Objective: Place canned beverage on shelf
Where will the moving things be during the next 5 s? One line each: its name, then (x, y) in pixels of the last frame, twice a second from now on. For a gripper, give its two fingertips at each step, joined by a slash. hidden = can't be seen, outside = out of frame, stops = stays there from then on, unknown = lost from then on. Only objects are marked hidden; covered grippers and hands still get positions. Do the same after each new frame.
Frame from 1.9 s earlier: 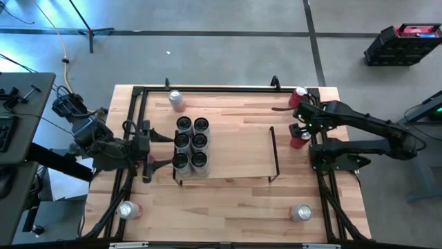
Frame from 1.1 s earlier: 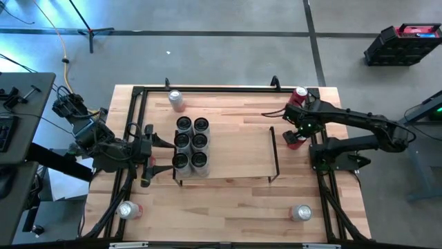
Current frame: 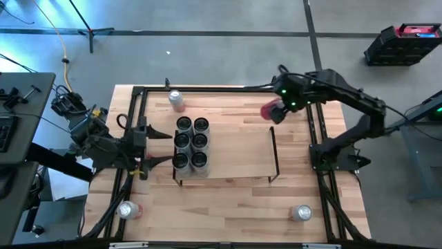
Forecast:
red soda can: (273, 109) (248, 127) (233, 138) (233, 138) (232, 139) (232, 139) (232, 139) (232, 139) (230, 140) (225, 136) (223, 137)
robot's right gripper: (272, 114)/(283, 105) (241, 143)/(248, 129) (236, 143)/(242, 129) (233, 143)/(239, 129) (230, 143)/(237, 128) (231, 141)/(238, 126) (247, 146)/(251, 129) (243, 148)/(246, 133) (238, 145)/(240, 134) (233, 139)/(236, 130) (230, 141)/(233, 131)

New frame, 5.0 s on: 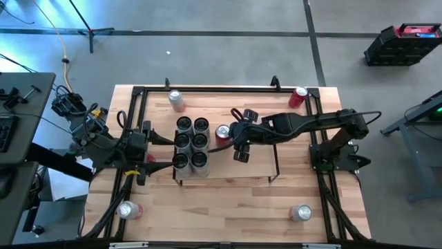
robot's left gripper: (176, 145)/(175, 163) (176, 143)/(175, 162) (176, 145)/(175, 164) (163, 132)/(164, 149) (152, 122)/(155, 138) (147, 118)/(150, 133) (147, 129)/(148, 144) stops
robot's right gripper: (230, 141)/(233, 131) (244, 136)/(247, 125) (279, 114)/(292, 105) (289, 104)/(302, 99) (294, 89)/(306, 89) (292, 88)/(305, 87) (293, 89)/(306, 88) (293, 88)/(306, 85) (290, 91)/(301, 86) (291, 90)/(305, 83) (292, 96)/(303, 88)

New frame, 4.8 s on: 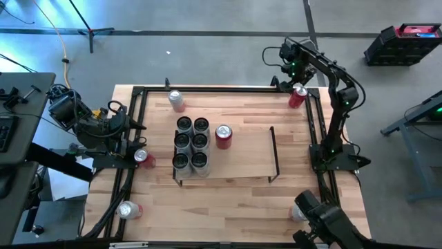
red soda can: (298, 98) (293, 98) (288, 99) (282, 100) (269, 107) (261, 108) (256, 107) (254, 107) (253, 106) hidden (247, 99)
robot's right gripper: (291, 94)/(303, 86) (292, 100)/(304, 91) (291, 100)/(301, 92) (280, 100)/(288, 92) (268, 107)/(274, 98) (260, 109)/(266, 100) (256, 109)/(264, 98) (253, 109)/(258, 98) (253, 110)/(257, 99) (253, 101)/(257, 90) (248, 101)/(253, 88)

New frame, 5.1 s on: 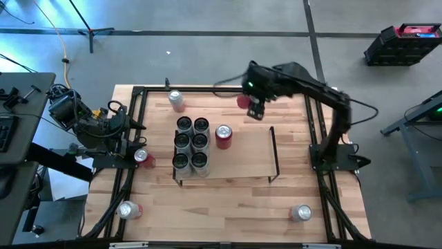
red soda can: (247, 99) (246, 137) (245, 169) (241, 158) (245, 155) (247, 151) (255, 152) (265, 153) (266, 150) (261, 151) (262, 151)
robot's right gripper: (250, 105)/(255, 92) (259, 148)/(262, 133) (251, 173)/(251, 157) (246, 162)/(247, 146) (248, 161)/(247, 145) (253, 157)/(251, 141) (259, 154)/(259, 137) (271, 157)/(271, 141) (271, 155)/(271, 139) (267, 156)/(266, 140) (265, 156)/(264, 139)

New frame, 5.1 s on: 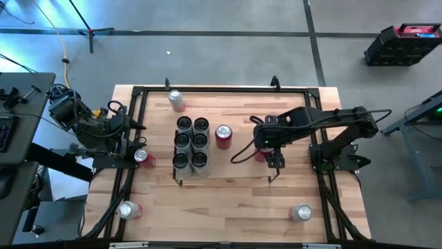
red soda can: (263, 151) (263, 151) (263, 151) (261, 150) (253, 150) (244, 151) (235, 154) (230, 154) (225, 154) stops
robot's right gripper: (265, 157)/(264, 140) (264, 157)/(263, 139) (275, 152)/(275, 135) (274, 155)/(274, 141) (263, 153)/(263, 145) (254, 153)/(254, 146) (245, 156)/(245, 150) (239, 155)/(239, 149) (233, 155)/(233, 148) (229, 150)/(229, 143) (224, 130)/(225, 123)

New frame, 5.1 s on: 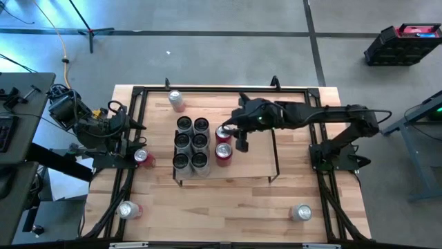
robot's right gripper: (222, 132)/(222, 125) (221, 132)/(221, 125) (220, 131)/(221, 125) (223, 128)/(224, 121) (222, 129)/(222, 129) (220, 131)/(220, 131) (220, 128)/(220, 128) (220, 129)/(220, 129) (220, 152)/(220, 152) (224, 156)/(224, 156) (225, 152)/(225, 152)

